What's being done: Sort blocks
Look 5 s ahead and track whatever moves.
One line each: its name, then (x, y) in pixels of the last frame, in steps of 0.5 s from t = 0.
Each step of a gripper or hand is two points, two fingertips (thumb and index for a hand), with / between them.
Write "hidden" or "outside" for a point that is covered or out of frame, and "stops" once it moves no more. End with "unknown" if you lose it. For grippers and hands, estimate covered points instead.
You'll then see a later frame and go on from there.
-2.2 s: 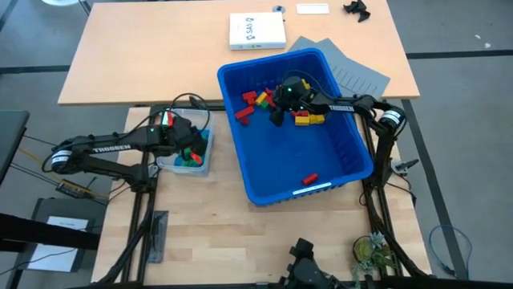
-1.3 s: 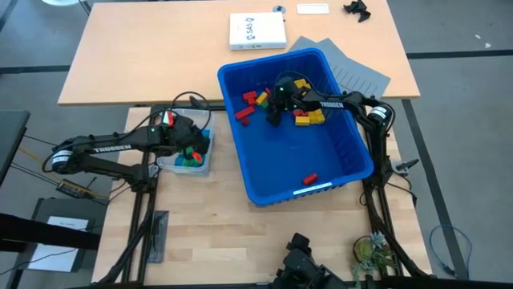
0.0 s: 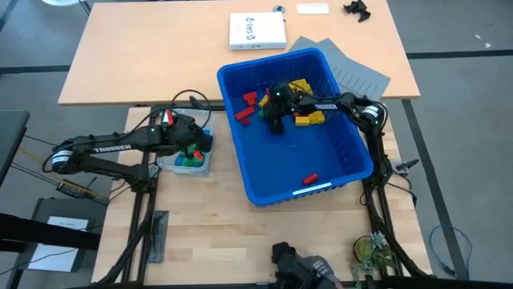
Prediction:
green block: (263, 113) (261, 116) (260, 115) (261, 105) (260, 99) (257, 100) (247, 108) (229, 124) (220, 129) (216, 131) (231, 118)
gloved human hand: (296, 271)/(303, 258) (295, 276)/(302, 264) (295, 276)/(302, 263) (298, 276)/(305, 263) (300, 281)/(307, 268) (299, 287)/(306, 277) outside outside outside outside outside
robot's left gripper: (190, 130)/(204, 134) (190, 130)/(204, 134) (193, 128)/(207, 132) (196, 126)/(209, 131) (199, 125)/(211, 130) (204, 121)/(216, 127) (199, 112)/(211, 120) (191, 109)/(203, 117) (193, 109)/(205, 118) (197, 113)/(208, 123) (207, 112)/(216, 126)
robot's right gripper: (263, 123)/(263, 113) (258, 124)/(258, 114) (258, 120)/(258, 114) (258, 111)/(259, 105) (260, 97)/(261, 91) (255, 104)/(256, 97) (245, 114)/(246, 107) (227, 127)/(228, 120) (210, 138)/(211, 132) (215, 133)/(215, 127) (231, 122)/(230, 116)

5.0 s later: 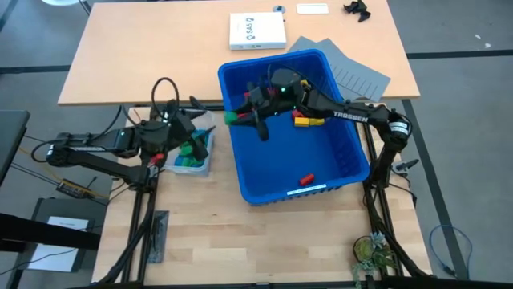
green block: (231, 118) (237, 133) (239, 140) (237, 145) (221, 145) (206, 145) (197, 146) (196, 149) stops
robot's left gripper: (207, 112)/(216, 126) (235, 130)/(239, 147) (241, 135)/(244, 151) (245, 139)/(246, 150) (234, 127)/(239, 136) (192, 123)/(199, 129) (176, 139)/(183, 142) (180, 133)/(194, 138) (202, 125)/(214, 133) (202, 128)/(214, 136) (201, 140)/(213, 147)
robot's right gripper: (231, 122)/(230, 116) (240, 137)/(237, 132) (241, 143)/(237, 138) (243, 148)/(238, 142) (250, 121)/(244, 111) (267, 99)/(268, 88) (268, 110)/(268, 99) (278, 114)/(279, 102) (300, 123)/(300, 113) (301, 127)/(301, 117) (301, 132)/(301, 123)

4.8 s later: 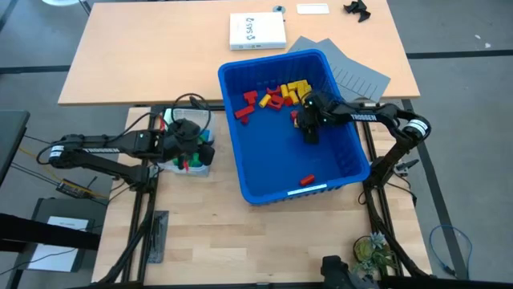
yellow rectangular block: (301, 122) (300, 119) (291, 120) (265, 125) (232, 131) (211, 150) (208, 159) stops
clear plastic container: (186, 142) (188, 143) (195, 145) stops
gloved human hand: (349, 287)/(352, 274) outside outside outside outside outside outside outside outside (337, 271)/(345, 258) (338, 275)/(348, 263)
robot's left gripper: (202, 133)/(214, 142) (198, 147)/(210, 153) (200, 158)/(212, 164) (219, 154)/(229, 162) (200, 117)/(212, 127) (197, 110)/(210, 120) stops
robot's right gripper: (300, 129)/(300, 119) (301, 130)/(302, 124) (291, 121)/(292, 115) (268, 131)/(268, 123) (232, 140)/(232, 133) (208, 150)/(209, 136) (251, 129)/(251, 108) (292, 107)/(296, 91) (294, 116)/(293, 102) (293, 121)/(292, 108) (295, 119)/(295, 114)

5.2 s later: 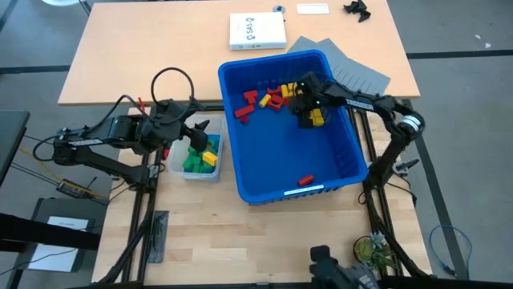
red cube block: (292, 106) (258, 118) (223, 129) (209, 142) hidden hidden hidden hidden (196, 141) stops
red cube block: hidden hidden (305, 116) (305, 116) (305, 116) (305, 116) (304, 116) (303, 117) (300, 114) (287, 107) (257, 110)
gloved human hand: (339, 277)/(349, 265) outside outside outside outside outside outside (335, 267)/(341, 255) (336, 270)/(341, 259) (339, 282)/(341, 271) outside
robot's left gripper: (197, 111)/(210, 121) (197, 111)/(210, 121) (197, 111)/(210, 121) (198, 110)/(211, 120) (199, 109)/(212, 119) (199, 109)/(212, 119) (199, 109)/(212, 119) (200, 108)/(213, 118) (203, 105)/(216, 114) stops
robot's right gripper: (293, 114)/(292, 108) (257, 122)/(258, 116) (221, 136)/(221, 129) (212, 140)/(213, 126) (251, 119)/(251, 100) (287, 101)/(289, 84) (298, 114)/(298, 99) (305, 123)/(302, 110) (301, 120)/(300, 115) (288, 108)/(288, 101) (253, 117)/(254, 110)

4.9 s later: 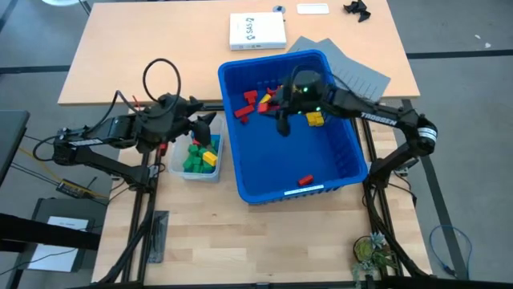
red cube block: (263, 108) (232, 121) (212, 134) (214, 136) (216, 135) hidden hidden hidden (216, 135) stops
red arch block: (276, 102) (276, 102) hidden hidden (276, 102) (276, 102) (275, 103) (276, 99) (273, 114) (263, 128) (248, 127)
yellow cylinder block: (265, 100) (265, 100) hidden hidden (265, 100) (265, 100) (265, 100) (268, 103) (274, 107) (275, 108) hidden
small red block: hidden hidden hidden hidden (288, 102) (289, 103) hidden (297, 119) (297, 119) hidden hidden
robot's left gripper: (204, 104)/(216, 113) (205, 101)/(218, 109) (206, 100)/(218, 108) (209, 105)/(221, 116) (215, 109)/(227, 120) (215, 109)/(227, 120) (215, 109)/(227, 120) (218, 111)/(229, 124) (232, 120)/(238, 138) (220, 96)/(232, 112) (204, 83)/(218, 97)
robot's right gripper: (262, 112)/(263, 106) (226, 129)/(226, 122) (207, 135)/(208, 123) (256, 108)/(256, 92) (285, 95)/(289, 84) (272, 105)/(276, 96) (273, 111)/(275, 105) (277, 105)/(277, 104) (275, 128)/(275, 126) (252, 135)/(251, 133) (216, 136)/(216, 135)

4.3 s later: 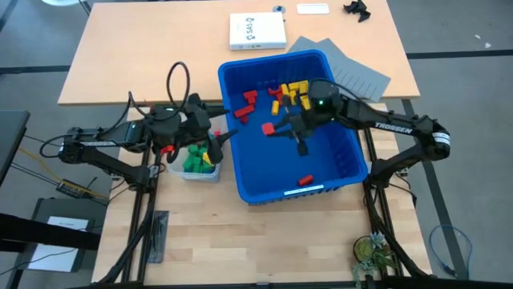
red arch block: (269, 128) (254, 127) (239, 126) (224, 125) (192, 154) stops
long red block: (244, 112) hidden hidden hidden hidden hidden (244, 112) (244, 112) (243, 112) (246, 110) (261, 120)
gloved human hand: outside outside outside outside outside outside outside (284, 270)/(282, 255) (278, 253)/(282, 242) (286, 254)/(291, 242) (304, 266)/(312, 255)
robot's left gripper: (231, 112)/(239, 130) (205, 83)/(219, 97) (205, 86)/(219, 100) (206, 89)/(219, 103) (206, 99)/(219, 112) (212, 110)/(224, 122) (216, 110)/(229, 121) (217, 111)/(230, 123) (217, 111)/(230, 122) (219, 109)/(232, 120) (220, 109)/(233, 120)
robot's right gripper: (267, 136)/(266, 134) (228, 135)/(228, 134) (206, 138)/(206, 134) (221, 126)/(220, 116) (232, 132)/(231, 122) (267, 113)/(266, 104) (256, 105)/(257, 96) (249, 115)/(248, 103) (248, 109)/(247, 103) (250, 107)/(250, 107) (268, 116)/(268, 116)

